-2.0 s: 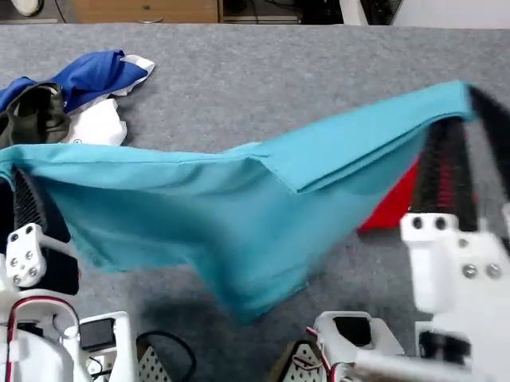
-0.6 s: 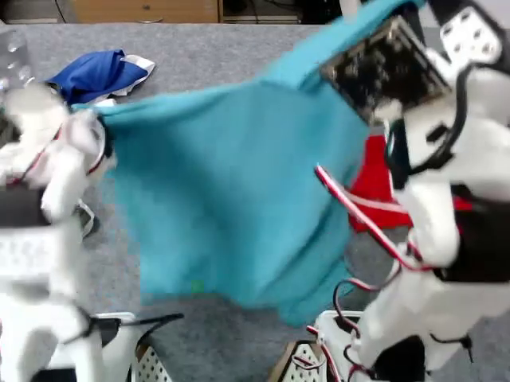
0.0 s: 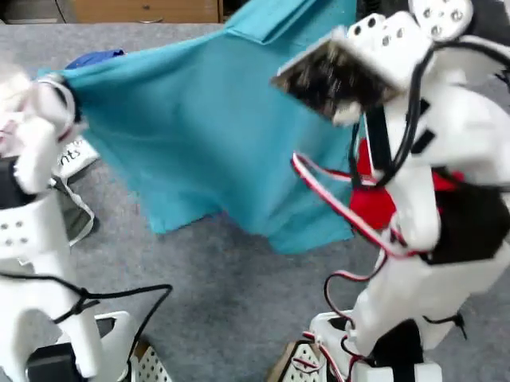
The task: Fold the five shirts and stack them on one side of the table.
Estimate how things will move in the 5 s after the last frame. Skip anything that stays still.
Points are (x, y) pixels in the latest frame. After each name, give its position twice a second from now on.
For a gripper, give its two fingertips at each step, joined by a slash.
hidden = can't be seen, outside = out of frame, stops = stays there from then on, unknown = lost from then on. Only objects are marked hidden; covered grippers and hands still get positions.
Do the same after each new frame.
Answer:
teal t-shirt: (229, 119) (239, 123) (223, 141) (206, 160) (203, 176) (212, 195) (223, 211) (221, 210) stops
left gripper: (69, 81)/(62, 80) (38, 103)/(30, 102) (67, 98)/(60, 96) (96, 93)/(90, 90) (89, 107)/(83, 104) (96, 149)/(89, 147) (113, 196)/(107, 194) (113, 201)/(107, 199) (113, 206)/(107, 204) (111, 206)/(102, 204) (104, 198)/(90, 197)
right gripper: (363, 6)/(375, 2) (414, 0)/(438, 0) (352, 20)/(368, 19) (290, 40)/(298, 38) (278, 61)/(285, 59) (292, 105)/(298, 102) (310, 159)/(317, 156) (316, 201)/(323, 196) (322, 242)/(329, 237) (326, 264)/(335, 257) (330, 257)/(340, 247)

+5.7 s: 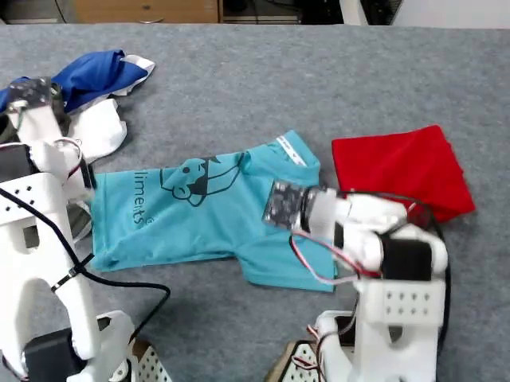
teal t-shirt: (218, 210) (218, 210) (218, 210) (218, 209) (217, 208) (217, 207) (217, 205) (210, 204) stops
left gripper: (96, 188)/(73, 188) (106, 190)/(82, 190) (106, 195)/(88, 194) (104, 194)/(92, 192) (106, 189)/(96, 187) (107, 183)/(100, 181) (102, 185)/(96, 184) (80, 177)/(72, 175) (81, 191)/(63, 190) (83, 206)/(61, 206) (86, 223)/(71, 225)
right gripper: (335, 248)/(347, 232) (294, 191)/(312, 179) (277, 165)/(294, 158) (274, 160)/(287, 155) (268, 155)/(279, 152) (263, 151)/(271, 148) (288, 150)/(296, 146) (304, 132)/(320, 126) (314, 195)/(330, 185) (311, 241)/(326, 231) (287, 264)/(299, 256)

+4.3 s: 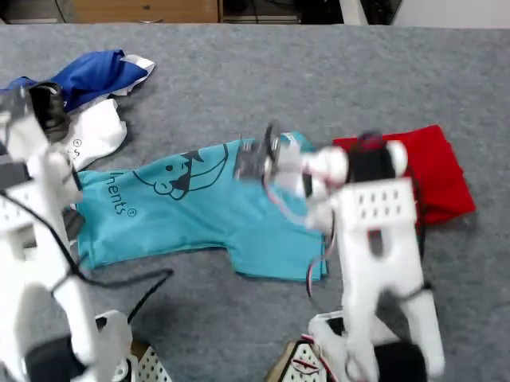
teal t-shirt: (210, 204) (210, 204) (210, 204) (207, 202) (203, 200) (198, 198) stops
left gripper: (81, 199)/(57, 199) (85, 216)/(67, 218) (89, 234)/(76, 237) (89, 237)/(78, 240) (89, 237)/(78, 240) (89, 237)/(78, 240) (89, 237)/(78, 240) (89, 237)/(78, 240) (98, 227)/(73, 239) (106, 223)/(69, 240) (110, 229)/(71, 242)
right gripper: (320, 232)/(336, 221) (296, 255)/(309, 246) (273, 277)/(283, 270) (267, 258)/(276, 252) (267, 229)/(275, 224) (266, 200)/(274, 195) (268, 184)/(279, 178) (271, 171)/(286, 163) (295, 180)/(308, 174) (317, 185)/(325, 181) (320, 181)/(328, 178)

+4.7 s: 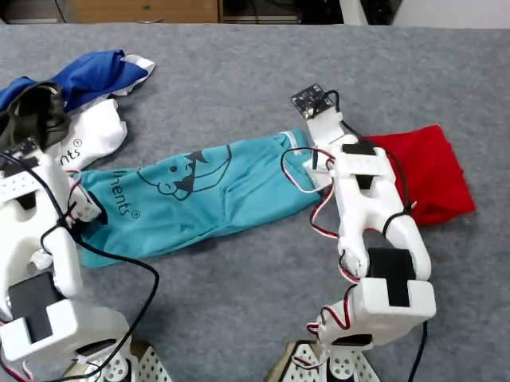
teal t-shirt: (198, 196) (198, 196) (197, 196) (198, 196) (204, 193) (222, 187) (241, 181) (255, 176) stops
left gripper: (107, 224)/(69, 240) (111, 231)/(73, 243) (113, 239)/(85, 247) (101, 242)/(93, 244) (116, 225)/(108, 226) (179, 204)/(171, 203) (242, 183)/(235, 181) (292, 165)/(285, 162) (293, 161)/(284, 158) (264, 153)/(250, 151) (228, 143)/(208, 143)
right gripper: (320, 181)/(328, 178) (320, 181)/(328, 178) (320, 181)/(328, 178) (320, 181)/(328, 178) (324, 181)/(332, 178) (341, 181)/(350, 179) (359, 180)/(368, 179) (375, 180)/(384, 180) (382, 180)/(392, 180) (381, 180)/(390, 180) (376, 180)/(386, 180)

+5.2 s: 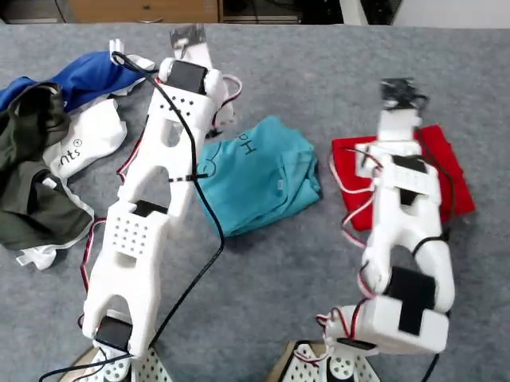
left gripper: (214, 138)/(191, 140) (175, 167)/(160, 165) (145, 186)/(137, 185) (145, 186)/(137, 185) (145, 186)/(137, 185) (145, 186)/(137, 185) (146, 184)/(138, 183) (178, 177)/(170, 176) (193, 167)/(185, 165) (186, 163)/(178, 161) (193, 189)/(185, 188)
right gripper: (375, 180)/(384, 180) (316, 163)/(326, 160) (279, 158)/(287, 154) (309, 169)/(317, 166) (324, 166)/(332, 162) (311, 170)/(319, 167) (329, 160)/(338, 157) (316, 176)/(326, 173) (309, 183)/(318, 180) (306, 161)/(314, 158) (273, 138)/(280, 135)

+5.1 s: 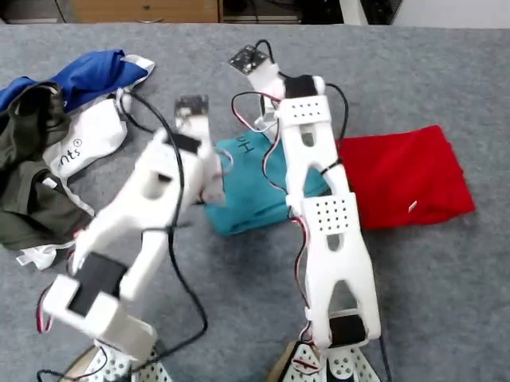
left gripper: (202, 204)/(194, 202) (210, 220)/(201, 218) (204, 222)/(196, 221) (155, 181)/(147, 181) (143, 181)/(135, 181) stops
right gripper: (273, 142)/(280, 138) (284, 134)/(292, 131) (303, 123)/(311, 120) (346, 111)/(355, 107) (334, 171)/(345, 167) (304, 188)/(324, 187) (293, 198)/(320, 196) (290, 201)/(319, 203) (294, 195)/(317, 206) (297, 190)/(315, 207) (301, 192)/(312, 201)

